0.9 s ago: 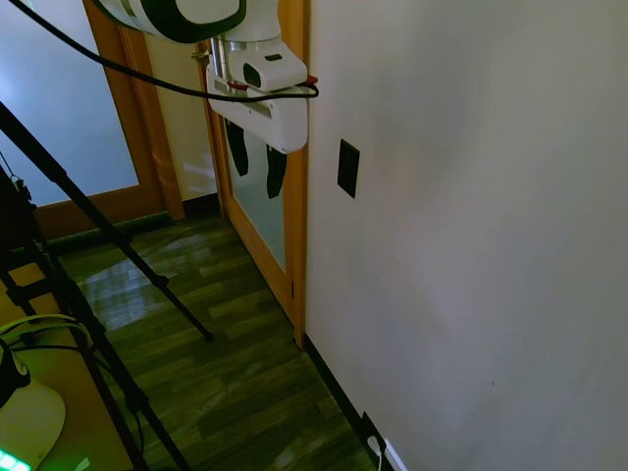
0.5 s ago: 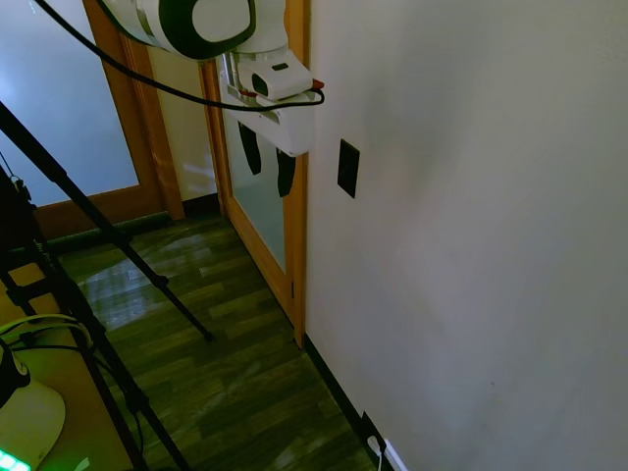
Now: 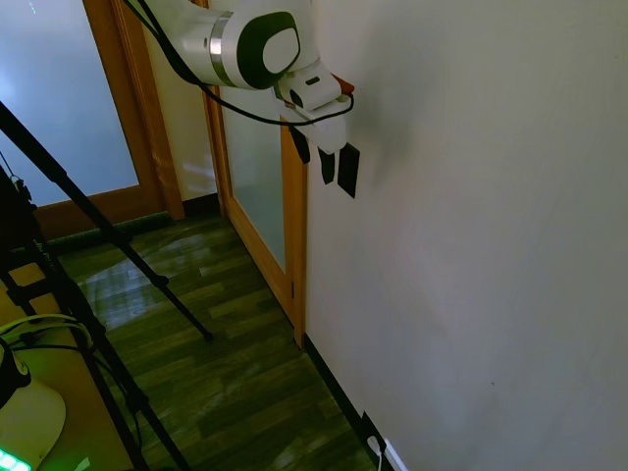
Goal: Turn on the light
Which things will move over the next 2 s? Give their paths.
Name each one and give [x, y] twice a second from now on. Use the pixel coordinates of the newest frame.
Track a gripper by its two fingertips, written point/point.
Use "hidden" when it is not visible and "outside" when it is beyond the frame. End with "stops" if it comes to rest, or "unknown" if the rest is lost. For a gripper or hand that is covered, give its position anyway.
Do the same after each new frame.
robot gripper: [306, 163]/[327, 184] [320, 167]/[338, 187] [334, 172]/[349, 190] [339, 176]/[350, 188] [342, 178]/[348, 183]

